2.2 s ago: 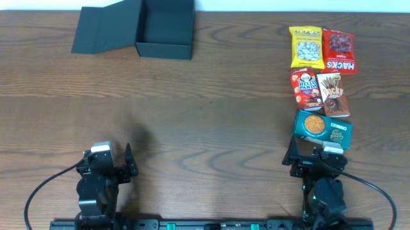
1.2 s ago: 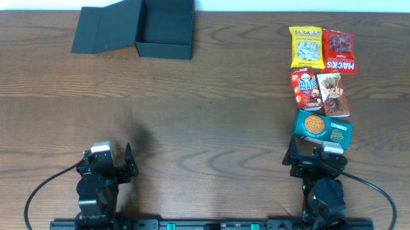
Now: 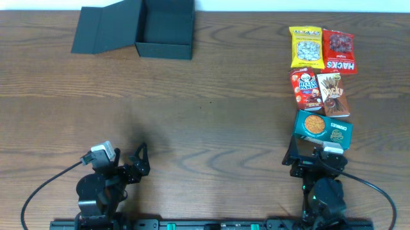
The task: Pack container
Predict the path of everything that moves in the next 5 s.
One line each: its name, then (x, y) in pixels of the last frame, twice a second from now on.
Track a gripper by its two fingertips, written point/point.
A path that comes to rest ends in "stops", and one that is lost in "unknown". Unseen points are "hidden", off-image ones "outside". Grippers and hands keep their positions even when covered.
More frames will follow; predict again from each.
dark box with hinged lid: (137, 28) (137, 28) (137, 28) (137, 28) (137, 28) (137, 28) (143, 27) (174, 50) (210, 78) (208, 84) (209, 87)
robot's left gripper: (119, 150)/(144, 144) (128, 134)/(146, 131) (146, 103)/(167, 97) (168, 63)/(185, 43) (172, 57)/(181, 34) (172, 53)/(175, 42) (172, 59)/(172, 58) (168, 81)/(169, 81) (177, 92)/(177, 92) (178, 122)/(178, 122) (174, 121)/(187, 121)

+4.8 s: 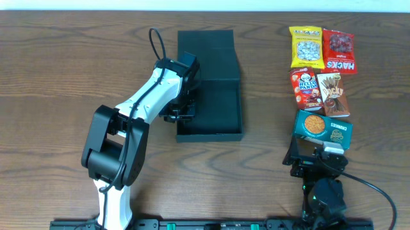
robot's left gripper: (175, 121)/(185, 122) (174, 100)/(200, 101) (166, 81)/(199, 83) (171, 82)/(203, 84) (172, 80)/(204, 82) stops
robot's right gripper: (295, 136)/(330, 142) (295, 136)/(330, 142) (294, 136)/(330, 142) (276, 136)/(306, 134) (286, 127)/(310, 130) (303, 113)/(335, 122) (289, 126)/(323, 120) (305, 125)/(335, 109) (303, 128)/(327, 109) (301, 133)/(323, 114) (296, 135)/(317, 117)

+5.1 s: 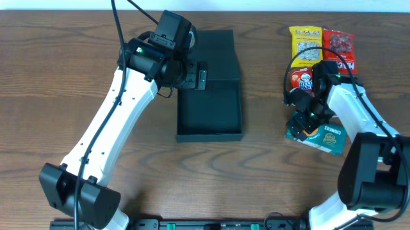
teal cookie box: (316, 134) (309, 135) (313, 135) (313, 135) (313, 135) (313, 135) (313, 135) (313, 134) (314, 132) (311, 126) (306, 122)
robot's right gripper: (294, 135)/(314, 117) (283, 136)/(302, 119) (284, 134)/(303, 114) (274, 111)/(303, 102) (260, 97)/(284, 114) (293, 116)/(302, 146) (316, 119)/(311, 147) (317, 125)/(310, 152) (316, 124)/(314, 142) (312, 123)/(312, 136) (302, 125)/(303, 132)

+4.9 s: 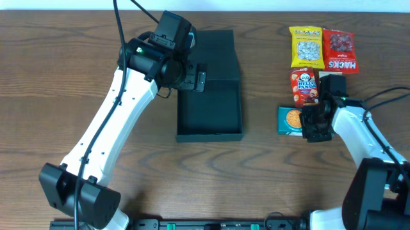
teal cookie box: (306, 122) (303, 121) (306, 119) (306, 115) (303, 116) (290, 114) (276, 99) (247, 96) (225, 107) (222, 114) (222, 114)
brown Pocky box: (332, 93) (332, 92) (332, 91) (333, 85) (333, 84) (330, 83) stops
red Hello Panda box: (305, 87) (304, 86) (304, 85) (306, 79) (305, 80) (289, 75) (283, 73) stops
yellow candy bag: (307, 47) (307, 47) (307, 47) (307, 44) (307, 43) (307, 40) stops
robot's left gripper: (171, 77)/(203, 81) (171, 76)/(203, 80) (171, 76)/(203, 80) (172, 75)/(204, 79) (172, 75)/(204, 79) (172, 75)/(204, 79) (155, 74)/(188, 76) (126, 79)/(159, 76) (108, 81)/(141, 74) stops
robot's right gripper: (304, 125)/(305, 132) (294, 118)/(300, 140) (299, 102)/(307, 131) (297, 100)/(304, 127) (295, 109)/(302, 130) (280, 108)/(290, 124) (266, 101)/(277, 112) (224, 109)/(238, 109) (214, 109)/(230, 109) (207, 104)/(235, 102) (225, 100)/(226, 100)

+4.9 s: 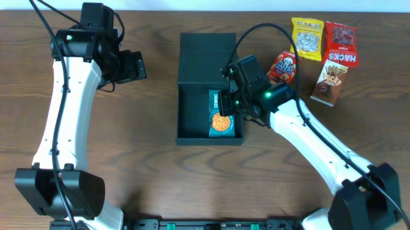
brown Pocky box: (329, 83) (329, 83) (329, 83) (330, 83) (329, 80) (315, 59) (239, 85) (202, 111) (194, 117) stops
robot's left gripper: (108, 80)/(141, 74) (111, 80)/(143, 73) (111, 79)/(143, 72) (113, 75)/(145, 68) (113, 75)/(145, 68) (109, 74)/(141, 67) (62, 91)/(93, 75) (59, 94)/(91, 78) (59, 94)/(91, 78) (59, 93)/(91, 77) (64, 93)/(95, 77)
robot's right gripper: (222, 103)/(222, 103) (273, 73)/(301, 82) (322, 80)/(350, 95) (316, 82)/(342, 95) (320, 83)/(334, 89) (298, 59)/(313, 64) (221, 93)/(236, 92) (188, 120)/(203, 120) (186, 119)/(207, 120) (197, 117)/(197, 117) (204, 102)/(204, 102)

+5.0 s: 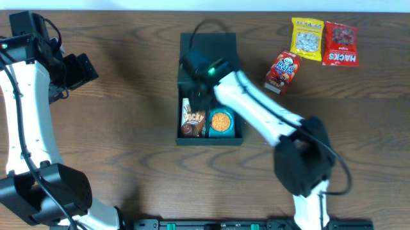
red Hello Panda box: (283, 73) (283, 73) (282, 73) (279, 74) (269, 69) (250, 75) (230, 111) stops
robot's left gripper: (64, 93)/(95, 77) (98, 74)/(129, 64) (119, 69)/(151, 63) (119, 66)/(151, 62) (118, 63)/(150, 61) (117, 62)/(149, 59) (115, 62)/(148, 59) (115, 61)/(148, 60) (115, 49)/(148, 48) (111, 40)/(144, 37) (111, 43)/(143, 37)
robot's right gripper: (204, 102)/(204, 102) (271, 41)/(303, 49) (271, 63)/(296, 75) (273, 68)/(288, 75) (262, 72)/(275, 79) (227, 76)/(242, 77) (220, 110)/(240, 111) (216, 103)/(244, 105) (280, 6)/(312, 14) (320, 13)/(345, 25) (313, 31)/(336, 42)

